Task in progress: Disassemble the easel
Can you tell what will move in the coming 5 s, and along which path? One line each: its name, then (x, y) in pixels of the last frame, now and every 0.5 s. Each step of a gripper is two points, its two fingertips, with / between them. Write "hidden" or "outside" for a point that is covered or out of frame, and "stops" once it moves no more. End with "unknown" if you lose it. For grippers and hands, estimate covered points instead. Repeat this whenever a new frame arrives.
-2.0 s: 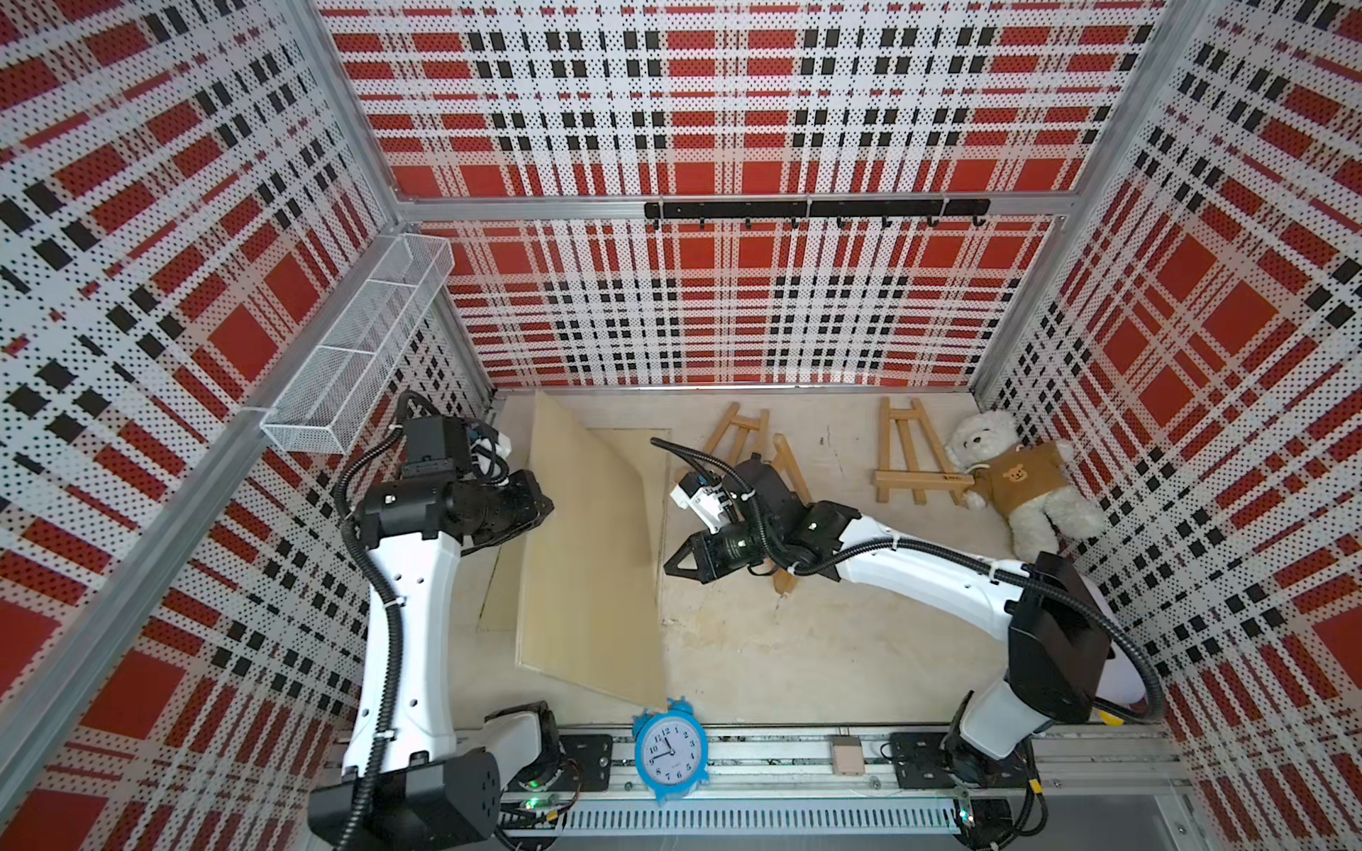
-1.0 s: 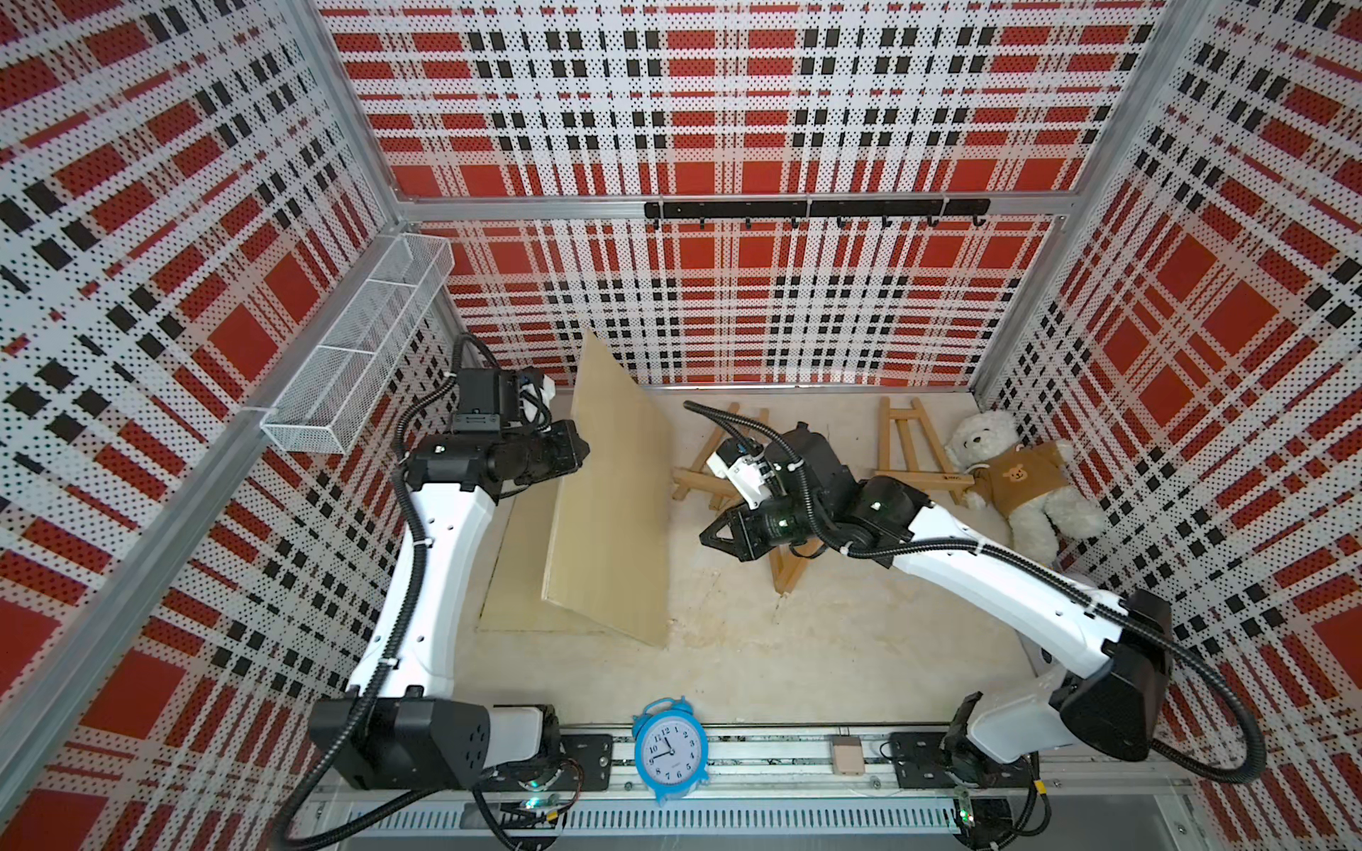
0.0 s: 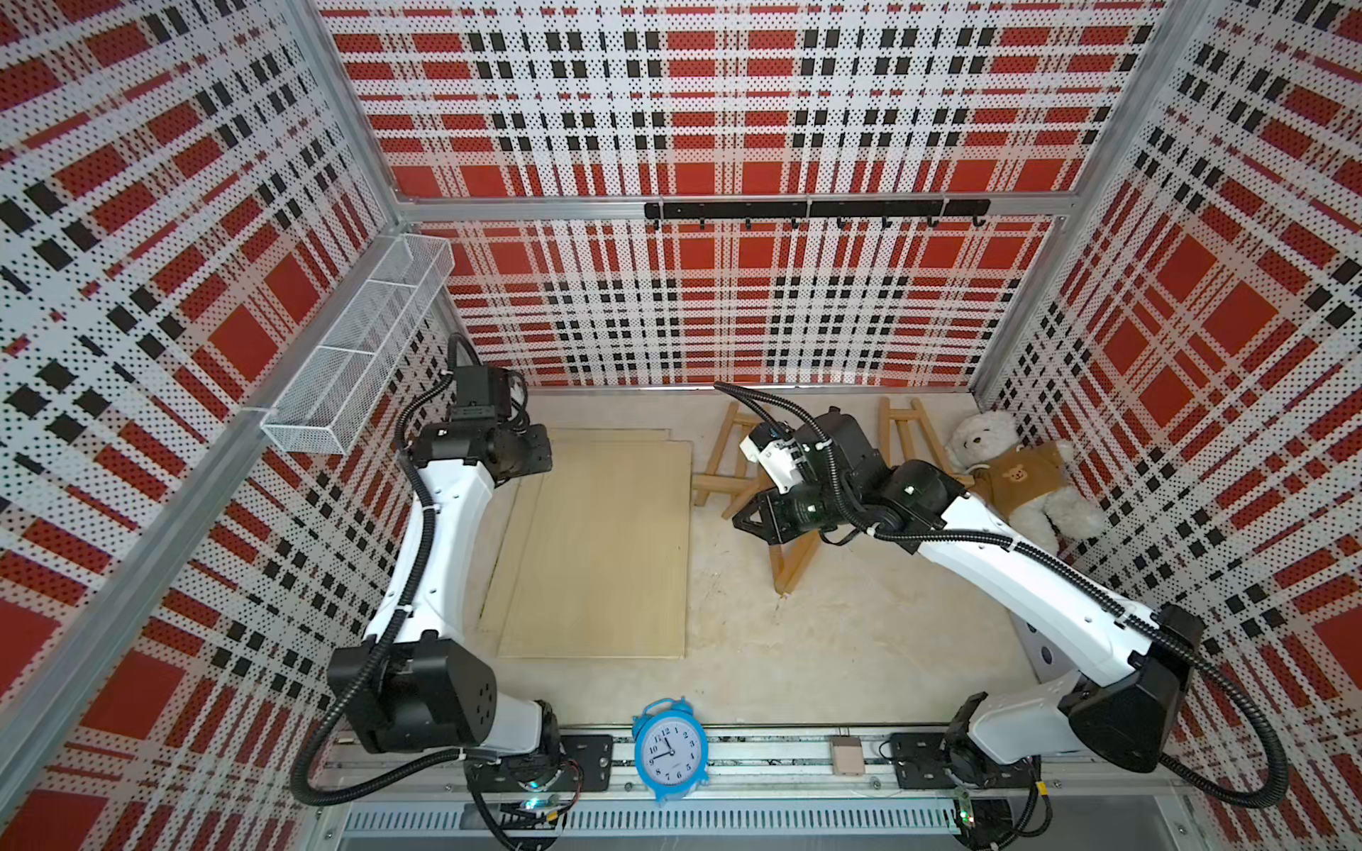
small wooden easel: (794, 517) (794, 517) (794, 517) (794, 517) (794, 517) (811, 493) (830, 467) (838, 462) (847, 456) (839, 408) (838, 396)
robot's left gripper: (518, 457)/(544, 453) (524, 473)/(548, 470) (602, 487)/(626, 484) (625, 480)/(649, 475) (631, 479)/(655, 473) (626, 478)/(650, 471) (647, 470)/(671, 464) (749, 427)/(766, 422) (844, 470)/(858, 464) (778, 450)/(792, 443) (583, 405)/(602, 393)
robot's right gripper: (733, 523)/(740, 520) (718, 533)/(724, 530) (784, 479)/(800, 472) (809, 504)/(829, 494) (794, 491)/(812, 482) (802, 487)/(808, 484) (863, 434)/(872, 429) (867, 462)/(875, 457) (868, 448)/(877, 445) (875, 399)/(885, 396) (864, 389)/(873, 388)

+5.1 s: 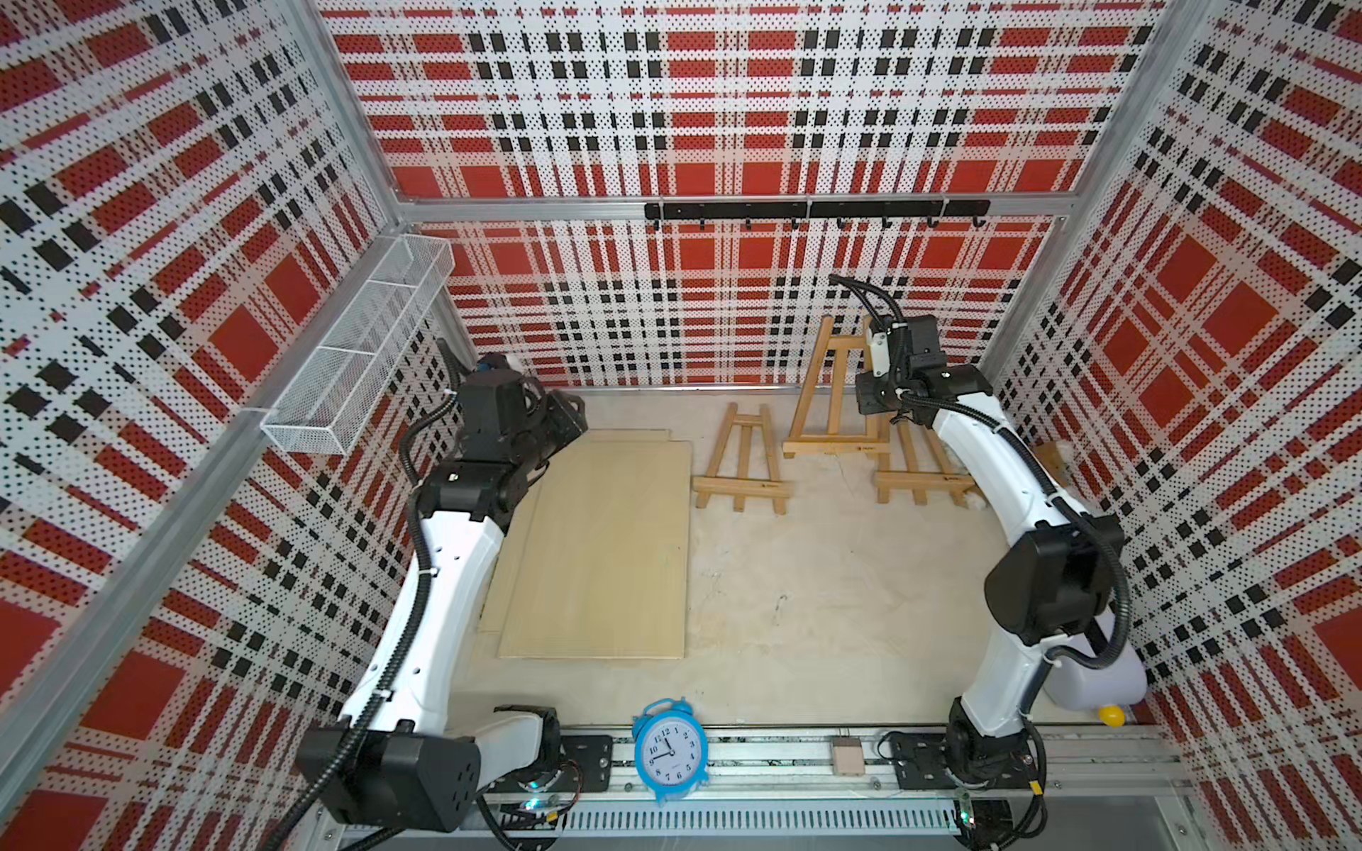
small wooden easel: (838, 396) (831, 410) (832, 419) (832, 420) (833, 430) (834, 443) stops
robot's left gripper: (566, 413)/(584, 401) (545, 442)/(562, 429) (545, 446)/(562, 432) (545, 448)/(562, 435) (536, 451)/(553, 437) (532, 456)/(549, 442) (487, 505)/(499, 495) (467, 553)/(477, 542) (475, 551)/(486, 540) (481, 554)/(492, 543) (492, 561)/(501, 552)
robot's right gripper: (864, 389)/(873, 388) (860, 383)/(862, 383) (842, 396)/(856, 396) (823, 416)/(838, 417) (818, 441)/(832, 442) (819, 457)/(834, 458) (779, 428)/(796, 426) (691, 559)/(710, 554) (679, 572)/(696, 568) (672, 575)/(689, 573) (671, 573)/(683, 572)

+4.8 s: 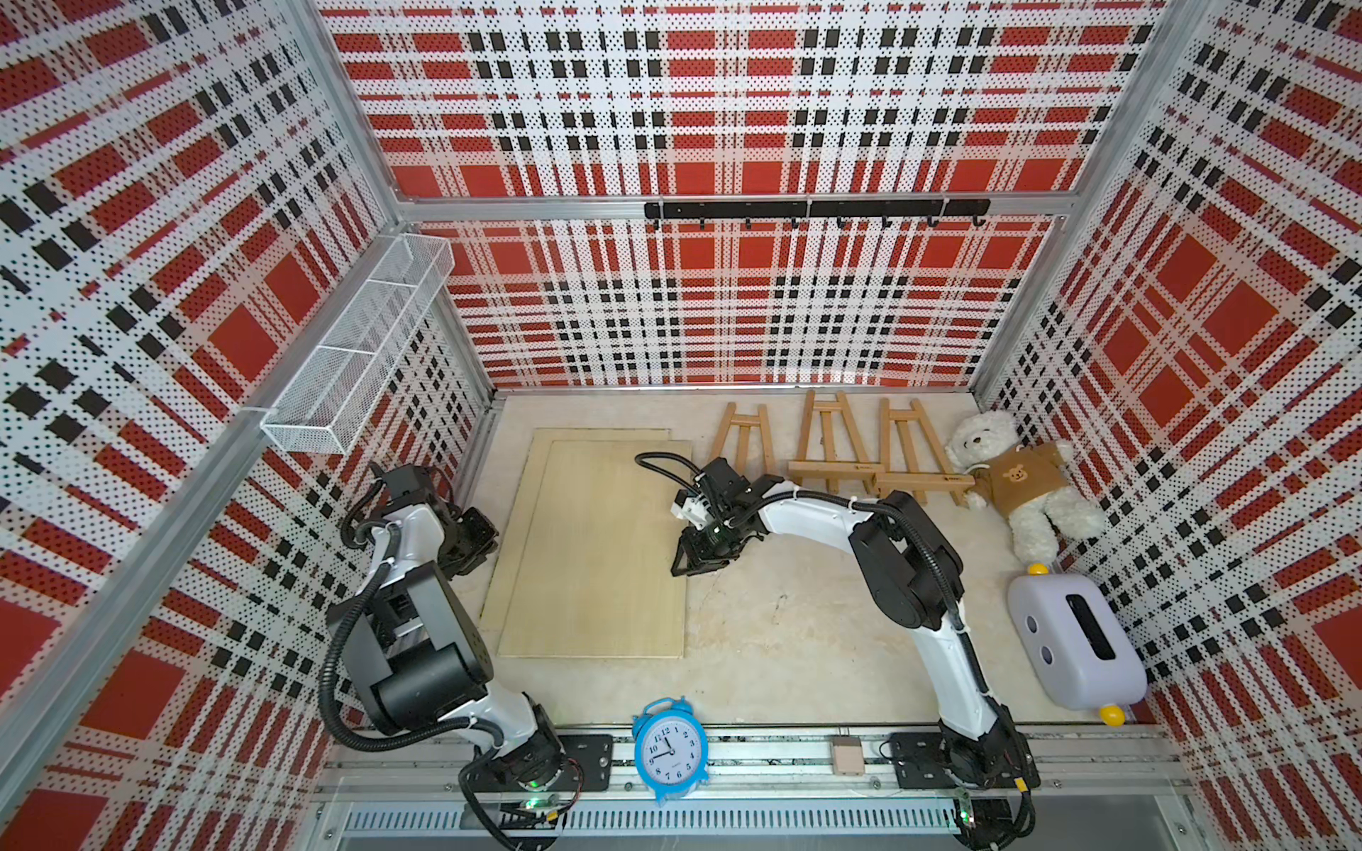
robot's left gripper: (486, 556)/(496, 546) (503, 572)/(512, 563) (502, 559)/(511, 551) (510, 540)/(519, 532) (481, 537)/(490, 528) (487, 549)/(495, 541) (491, 556)/(499, 548) (492, 551)/(500, 544) (492, 551)/(501, 543) (495, 540)/(504, 533) (496, 536)/(505, 529)
robot's right gripper: (672, 573)/(685, 572) (669, 570)/(680, 569) (658, 558)/(670, 558) (647, 541)/(659, 540) (668, 551)/(680, 549) (666, 551)/(676, 550) (652, 539)/(661, 538) (657, 538)/(666, 537) (666, 548)/(674, 547) (654, 531)/(662, 530) (671, 540)/(676, 540)

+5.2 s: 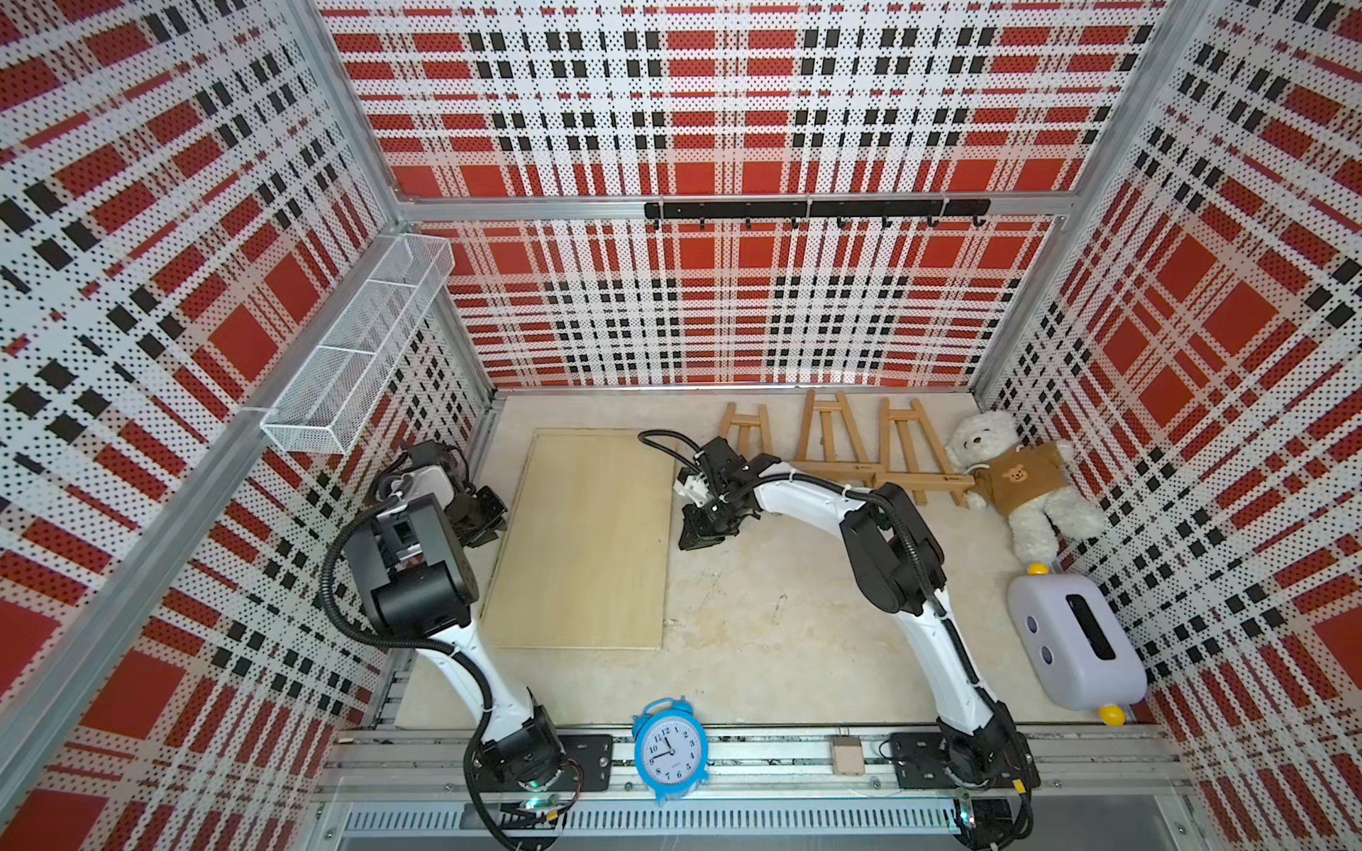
robot's left gripper: (498, 534)/(507, 527) (503, 532)/(511, 525) (503, 530)/(511, 523) (506, 527)/(515, 520) (508, 526)/(517, 519) (507, 526)/(516, 519) (501, 511)/(510, 503) (460, 447)/(473, 438) (453, 426)/(471, 416) (484, 425)/(500, 416) (490, 428)/(506, 420)
robot's right gripper: (680, 547)/(684, 546) (670, 541)/(675, 540) (677, 545)/(681, 543) (674, 552)/(678, 549) (667, 549)/(672, 546) (665, 544)/(671, 540) (671, 541)/(677, 537) (621, 588)/(623, 583) (614, 678)/(616, 672) (595, 693)/(597, 686) (586, 680)/(589, 673)

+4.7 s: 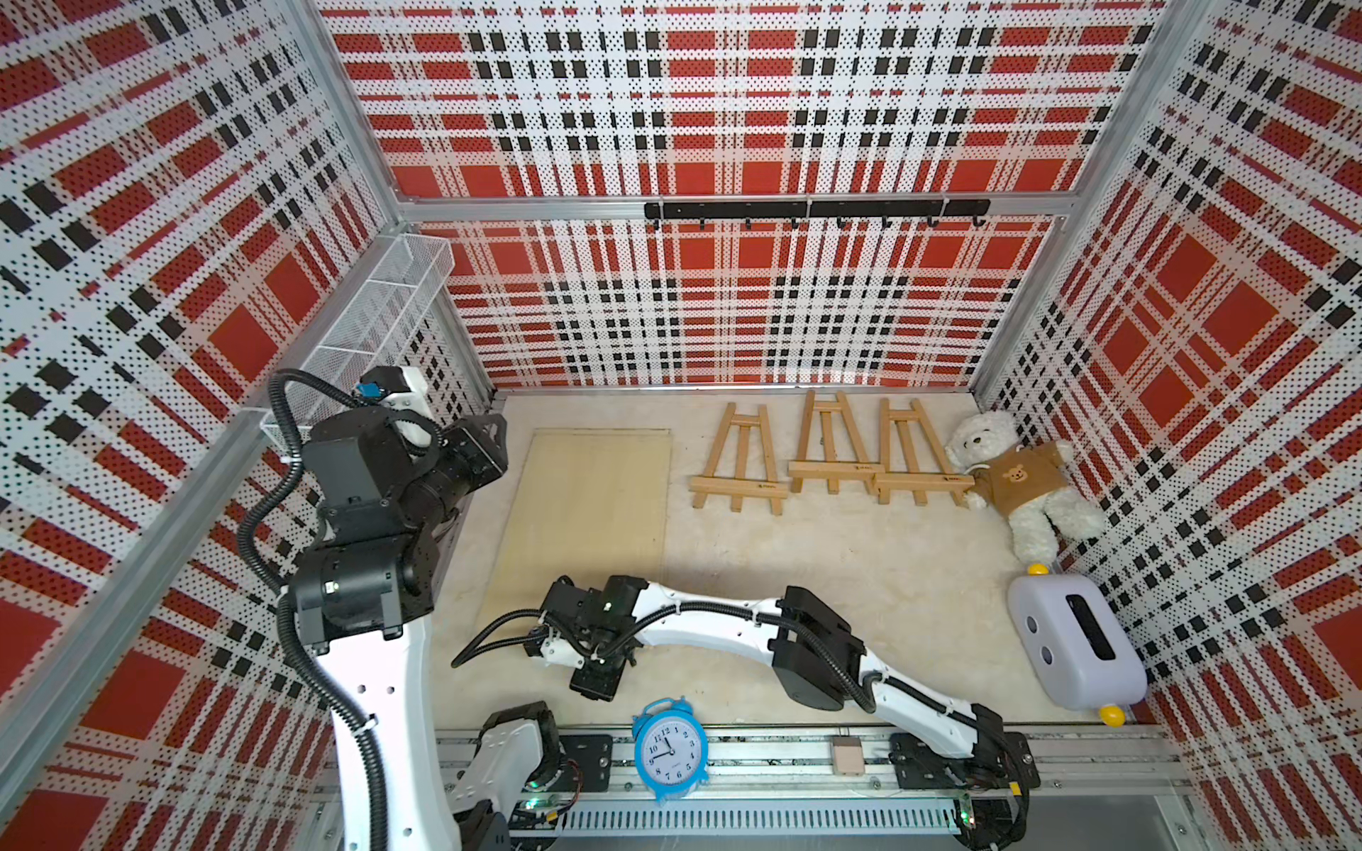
robot's left gripper: (488, 427)/(504, 419) (490, 428)/(506, 419) (490, 428)/(506, 419) (487, 424)/(504, 415) (485, 451)/(503, 444) (508, 537)/(525, 531) (478, 563)/(493, 553) (465, 560)/(478, 551) (499, 496)/(516, 490) (508, 512)/(564, 498) (519, 534)/(572, 521)
robot's right gripper: (591, 694)/(594, 687) (586, 668)/(589, 660) (583, 657)/(586, 649) (588, 643)/(592, 635) (604, 652)/(611, 638) (687, 527)/(696, 522) (705, 528)/(715, 524) (710, 541)/(718, 536) (774, 495)/(796, 489) (905, 497)/(950, 507) (889, 502)/(934, 511)

